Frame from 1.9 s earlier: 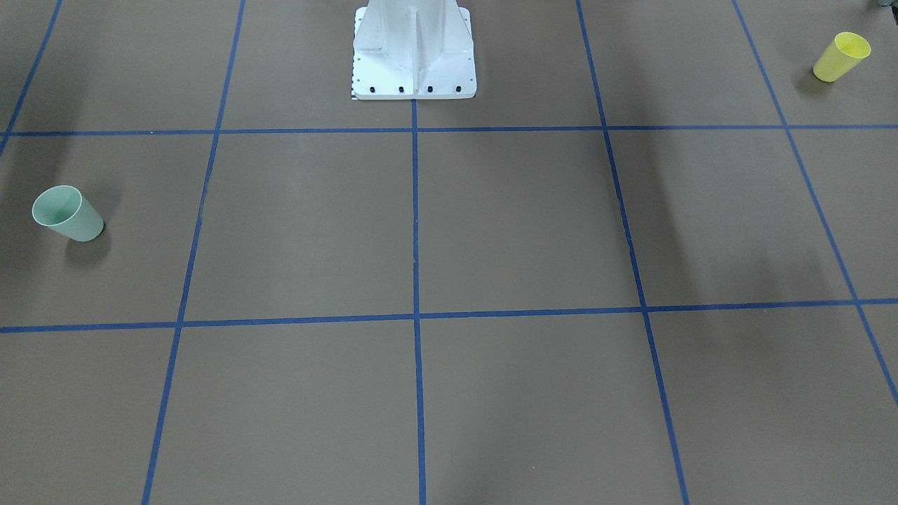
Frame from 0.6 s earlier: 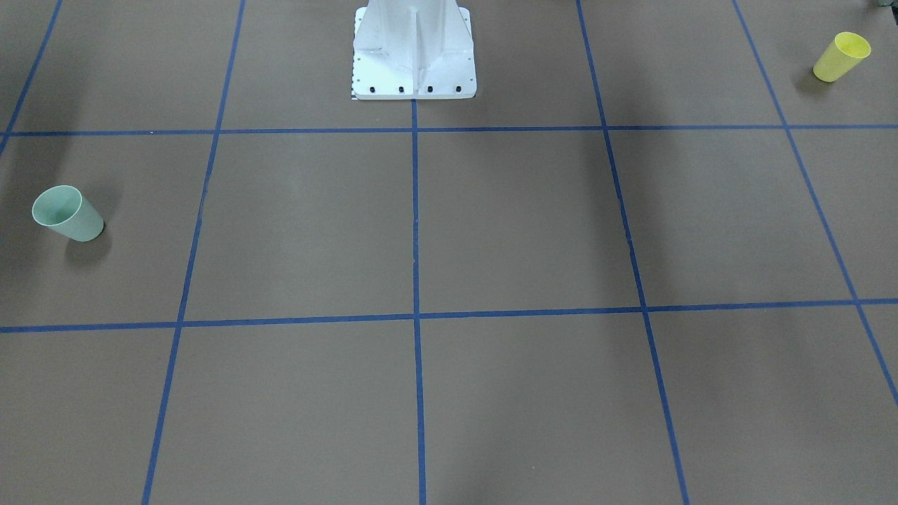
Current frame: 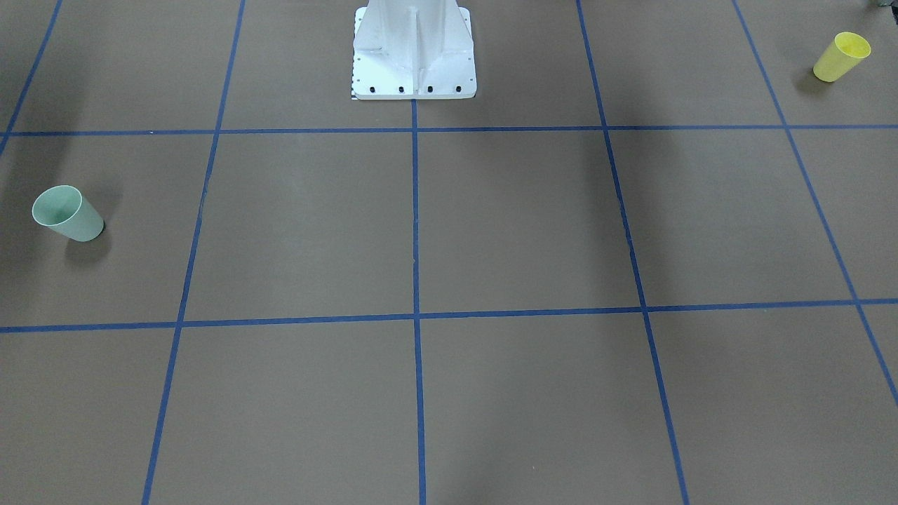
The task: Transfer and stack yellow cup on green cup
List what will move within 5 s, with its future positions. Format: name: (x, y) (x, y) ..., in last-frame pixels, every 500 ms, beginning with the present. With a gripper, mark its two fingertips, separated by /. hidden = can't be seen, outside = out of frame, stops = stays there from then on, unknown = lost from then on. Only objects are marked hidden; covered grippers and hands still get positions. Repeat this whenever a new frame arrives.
robot's left gripper: outside outside outside outside outside outside outside (897, 25)/outside (851, 58)/(889, 83) (842, 63)/(878, 85) (817, 57)/(851, 79)

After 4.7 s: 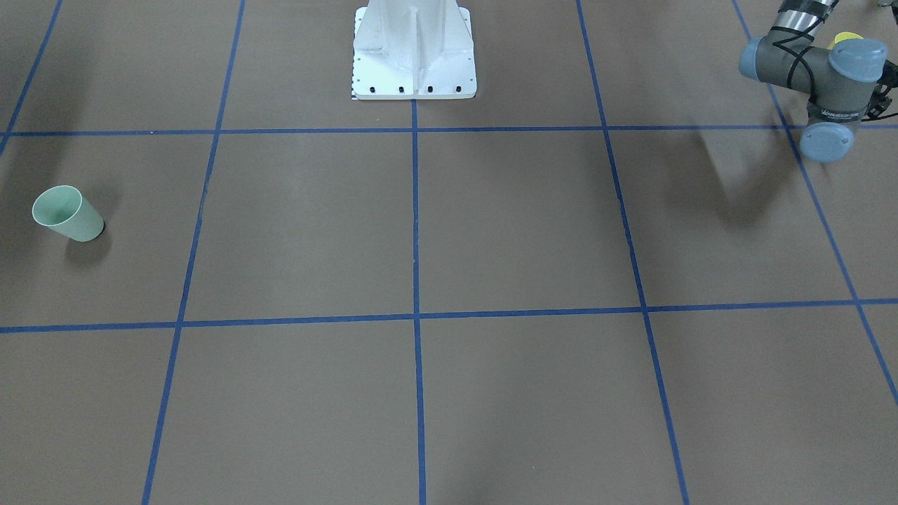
robot's left gripper: (828, 61)/(863, 83) (817, 54)/(851, 75) (818, 50)/(853, 69) (825, 48)/(859, 66) (823, 47)/(857, 64) (826, 47)/(854, 61) (833, 42)/(858, 55) (866, 11)/(890, 27) outside outside outside

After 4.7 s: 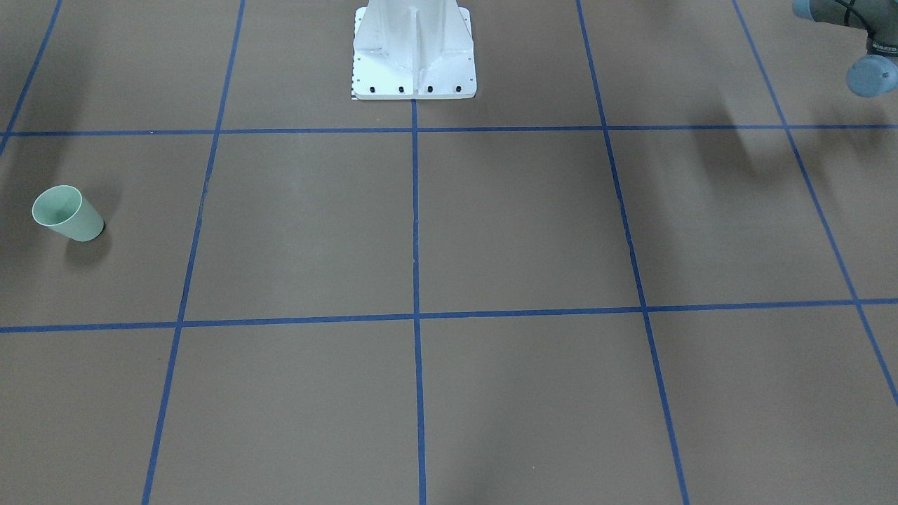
yellow cup: hidden hidden hidden hidden hidden (897, 267) (835, 238) (764, 204) (699, 168) (657, 133) (651, 139)
robot's left gripper: outside outside outside outside outside outside (865, 261)/(809, 243) (763, 245)/(713, 213) (697, 198)/(665, 157) (655, 166)/(634, 123) (645, 175)/(625, 133)

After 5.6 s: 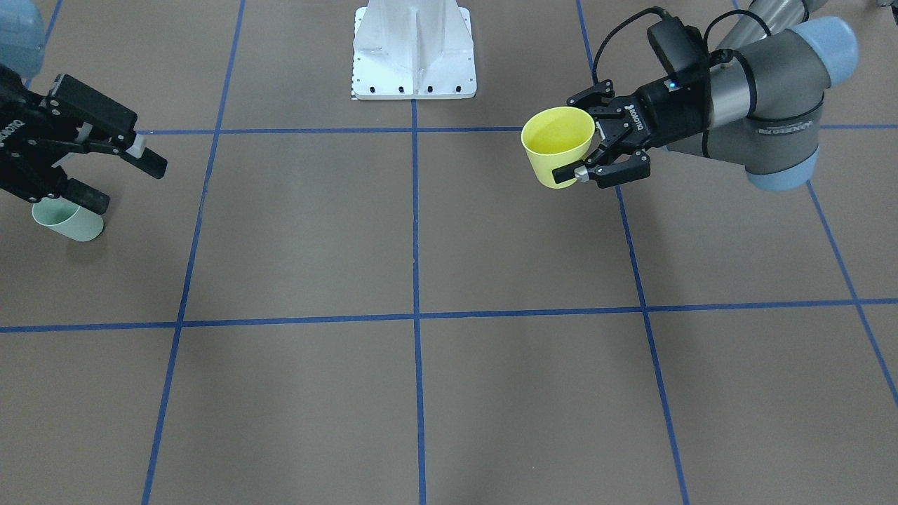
yellow cup: (557, 146) (537, 147) (518, 149) (501, 151) stops
robot's left gripper: (555, 175)/(541, 138) (503, 161)/(493, 127) (494, 170)/(483, 135) (496, 179)/(484, 144) stops
robot's right gripper: (162, 179)/(107, 212) (279, 130)/(221, 169) (387, 126)/(325, 164) (431, 136)/(365, 168) (459, 133)/(393, 161) (491, 136)/(427, 161) (492, 146)/(430, 169) (490, 155)/(430, 175) (493, 153)/(442, 171) (491, 154)/(458, 167) (490, 156)/(458, 168)

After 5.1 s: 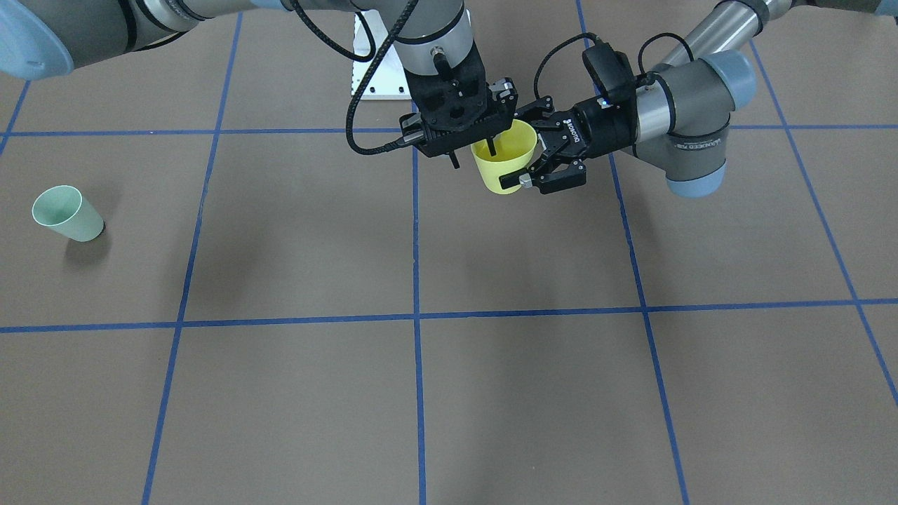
yellow cup: (504, 156) (504, 156) (505, 156) (490, 166) (464, 180) (414, 208) (334, 225) (248, 240) (163, 255) (98, 233) (69, 208)
robot's left gripper: (499, 181)/(486, 148) (499, 181)/(487, 148) (499, 180)/(487, 148) (504, 183)/(489, 142) (506, 188)/(490, 144) (511, 202)/(493, 157) (555, 253)/(523, 208) (653, 267)/(603, 229) (802, 243)/(737, 221) outside/(857, 179) outside/(890, 145)
robot's right gripper: (491, 155)/(458, 167) (493, 150)/(460, 162) (483, 154)/(472, 158) (472, 164)/(468, 165) (443, 183)/(440, 184) (372, 217)/(368, 217) (275, 245)/(272, 245) (200, 253)/(197, 254) (136, 256)/(133, 256) (67, 238)/(64, 238) (20, 208)/(17, 208)

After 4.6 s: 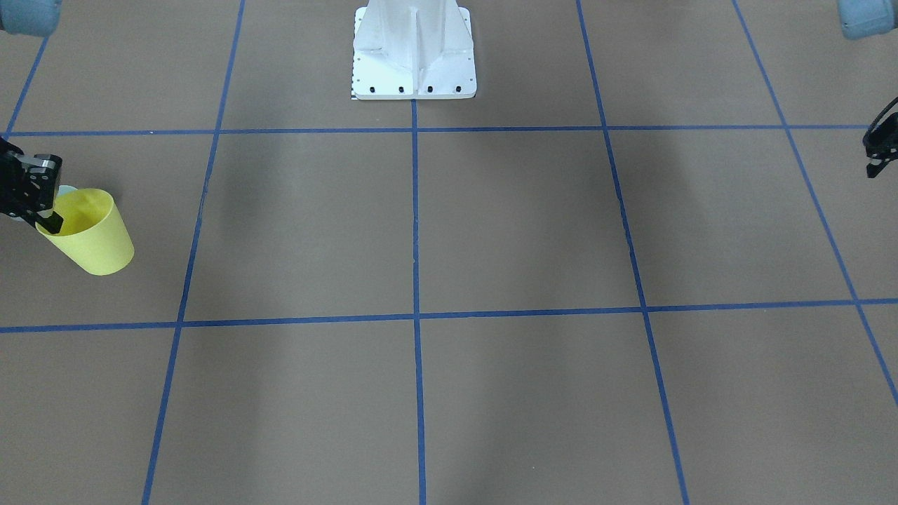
yellow cup: (88, 230) (66, 204) (43, 179) (40, 180) (45, 192) (50, 204) (53, 208) stops
robot's left gripper: outside/(872, 172) outside/(890, 144) outside/(888, 141) outside/(881, 138) outside/(880, 137) outside/(880, 137) outside/(880, 136) outside/(879, 134) outside/(879, 135) outside/(880, 135) outside
robot's right gripper: (58, 233)/(55, 234) (15, 204)/(12, 204) (5, 177)/(3, 178) (4, 184)/(2, 185) outside outside (2, 190)/outside (8, 194)/outside outside outside outside

